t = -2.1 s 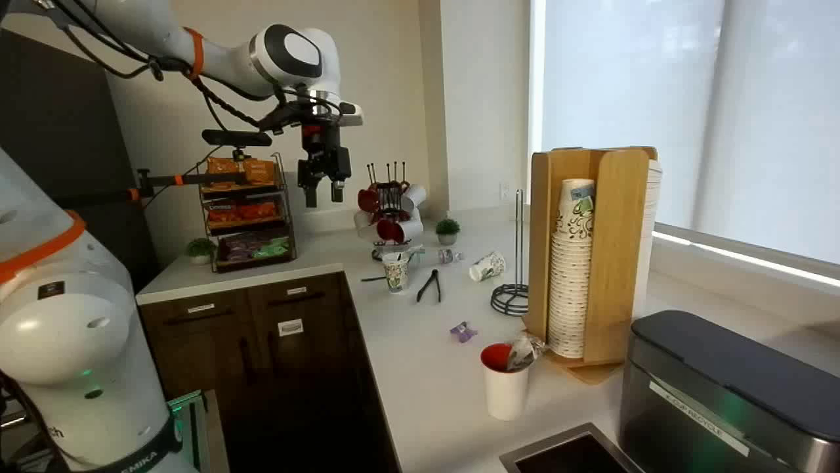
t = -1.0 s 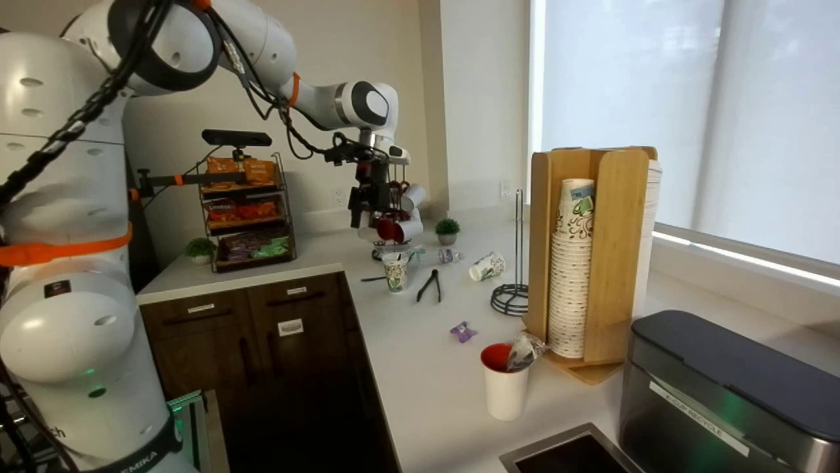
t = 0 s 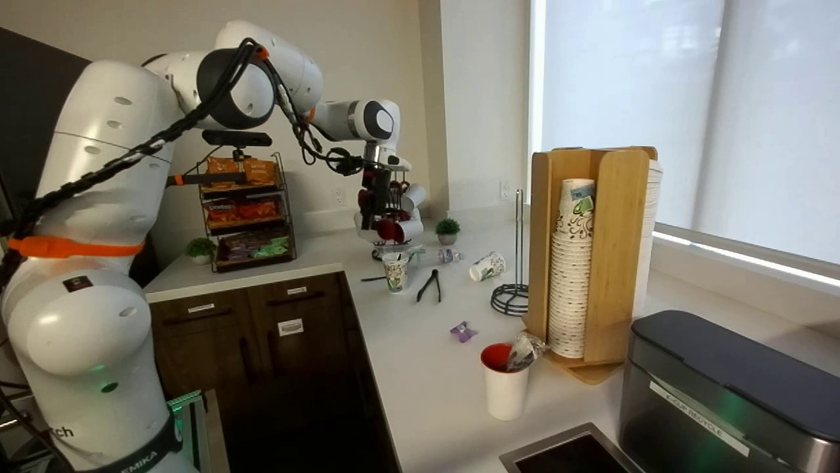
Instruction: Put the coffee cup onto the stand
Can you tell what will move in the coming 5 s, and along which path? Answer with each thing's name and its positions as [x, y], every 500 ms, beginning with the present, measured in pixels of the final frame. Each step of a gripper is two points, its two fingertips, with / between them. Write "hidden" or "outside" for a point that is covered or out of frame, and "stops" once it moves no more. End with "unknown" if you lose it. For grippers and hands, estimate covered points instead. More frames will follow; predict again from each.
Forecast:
gripper: [376, 230]/[367, 230] [381, 233]/[374, 235] [395, 236]/[394, 234] [433, 243]/[430, 244] [468, 257]/[459, 247] [472, 259]/[461, 248] [472, 245]/[461, 234] [478, 246]/[466, 236] [483, 263]/[467, 253] [486, 264]/[470, 254] [487, 273]/[470, 263]

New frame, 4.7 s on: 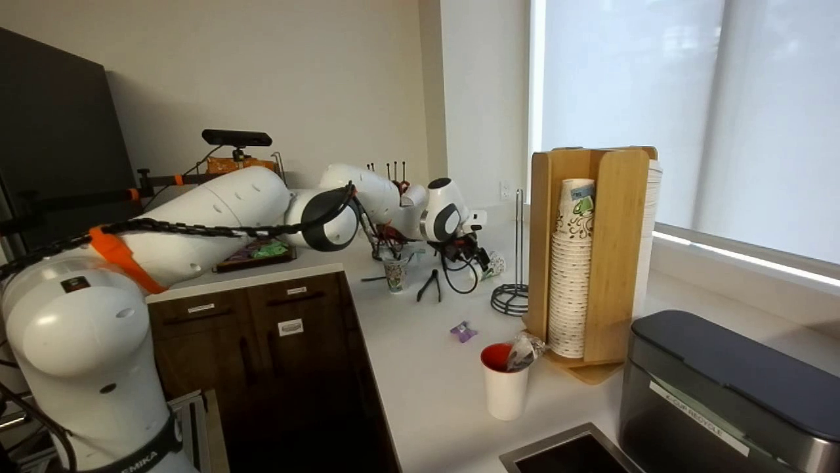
patterned paper coffee cup: [487, 267] [487, 267] [487, 267] [487, 267] [489, 267] [492, 263] [496, 251] [491, 223] [493, 190] [484, 143] [477, 115]
gripper: [486, 269]/[470, 259] [486, 269]/[468, 260] [485, 266]/[467, 259] [486, 268]/[468, 261] [486, 272]/[468, 264] [484, 273]/[473, 268] [487, 260]/[477, 256] [483, 233]/[474, 227] [485, 198]/[477, 189] [471, 159]/[464, 146] [463, 124]/[455, 109]

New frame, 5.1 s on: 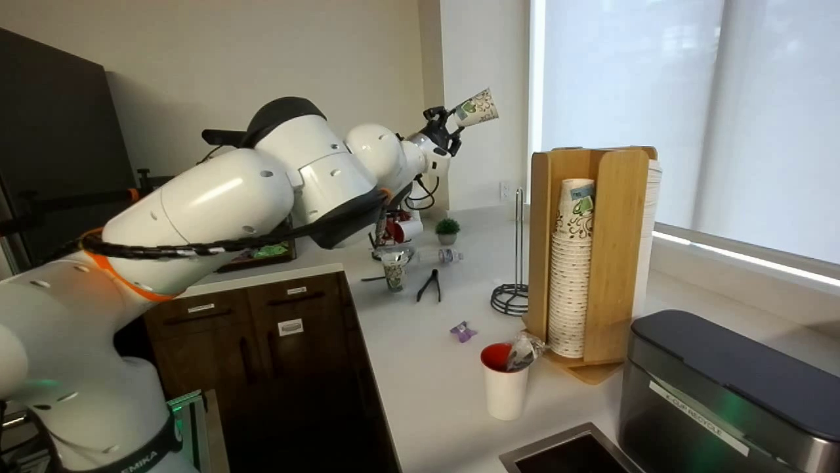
patterned paper coffee cup: [475, 109] [473, 121] [487, 121] [492, 125] [496, 125] [500, 125] [505, 127] [504, 136] [508, 155] [507, 167] [518, 183]
gripper: [460, 128]/[452, 112] [456, 139]/[449, 124] [468, 138]/[464, 121] [468, 133]/[468, 117] [474, 131]/[475, 115] [476, 132]/[477, 116] [480, 128]/[485, 113] [480, 130]/[488, 117] [487, 149]/[497, 140] [486, 156]/[497, 149] [498, 169]/[511, 161]

